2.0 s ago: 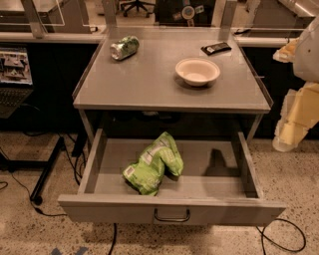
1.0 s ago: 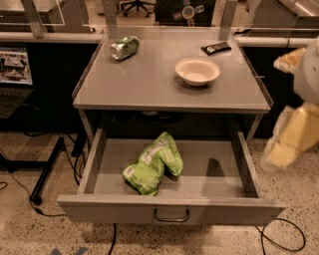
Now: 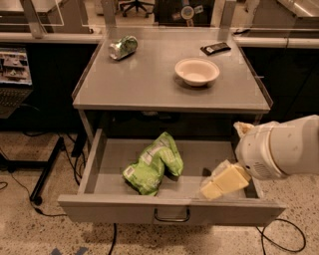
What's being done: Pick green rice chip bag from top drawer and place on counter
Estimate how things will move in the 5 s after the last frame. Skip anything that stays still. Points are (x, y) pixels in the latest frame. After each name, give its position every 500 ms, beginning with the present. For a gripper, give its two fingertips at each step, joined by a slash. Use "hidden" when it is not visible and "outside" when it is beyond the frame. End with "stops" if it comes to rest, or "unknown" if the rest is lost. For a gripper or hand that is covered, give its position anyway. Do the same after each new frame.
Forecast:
robot gripper: (202, 194)/(236, 125) (182, 166)/(220, 110) (175, 152)/(211, 101) (175, 165)/(214, 115) (175, 177)/(216, 129) (170, 182)/(214, 142) (163, 184)/(209, 150) (157, 180)/(201, 148) (149, 173)/(191, 141) (145, 172)/(185, 141) (145, 178)/(183, 149)

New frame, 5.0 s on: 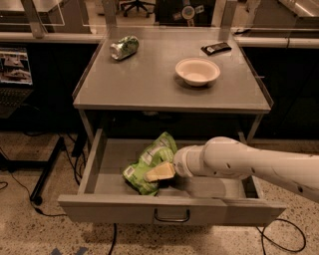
green rice chip bag: (154, 165) (154, 164) (154, 163) (154, 163) (154, 165) (153, 162) (150, 148) (139, 124) (130, 98) (127, 84) (125, 71)
robot gripper: (145, 178)/(183, 149) (147, 176)/(177, 153) (149, 172)/(168, 157) (150, 171)/(163, 161) (151, 173)/(162, 163) (153, 169)/(165, 159) (152, 155)/(164, 143) (144, 131)/(156, 118) (137, 103)/(149, 90) (132, 88)/(145, 77) (128, 74)/(141, 63)

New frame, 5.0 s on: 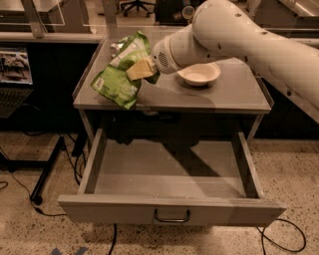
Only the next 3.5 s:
green rice chip bag: (125, 71) (132, 67) (134, 65) (138, 67) (141, 69) (142, 78) stops
robot gripper: (128, 74)/(141, 63) (133, 70)/(144, 60) (135, 68)/(145, 59) (133, 68)/(151, 56) (132, 68)/(157, 53) (121, 69)/(169, 42) (120, 61)/(169, 34) (122, 52)/(172, 24)

